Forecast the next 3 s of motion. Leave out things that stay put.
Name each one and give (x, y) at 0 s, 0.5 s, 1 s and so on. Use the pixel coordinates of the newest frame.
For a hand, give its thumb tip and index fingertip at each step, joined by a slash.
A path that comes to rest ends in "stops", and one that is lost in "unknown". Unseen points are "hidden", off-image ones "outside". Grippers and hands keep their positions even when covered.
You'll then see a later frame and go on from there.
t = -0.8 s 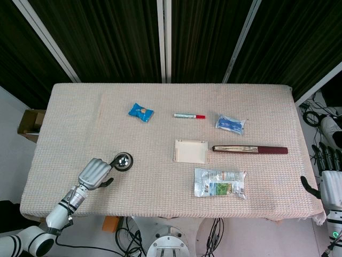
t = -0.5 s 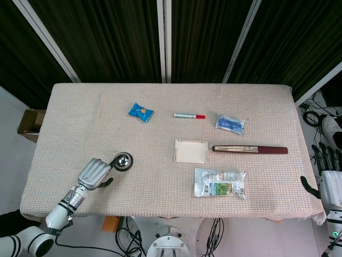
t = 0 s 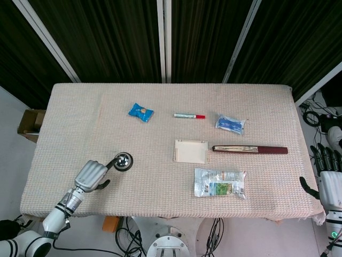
left robot hand: (109, 180)/(119, 158) (110, 180)/(119, 158) (110, 178)/(118, 156) (111, 179)/(119, 158) (111, 178)/(118, 157) (111, 179)/(119, 158) (87, 182)/(85, 154)

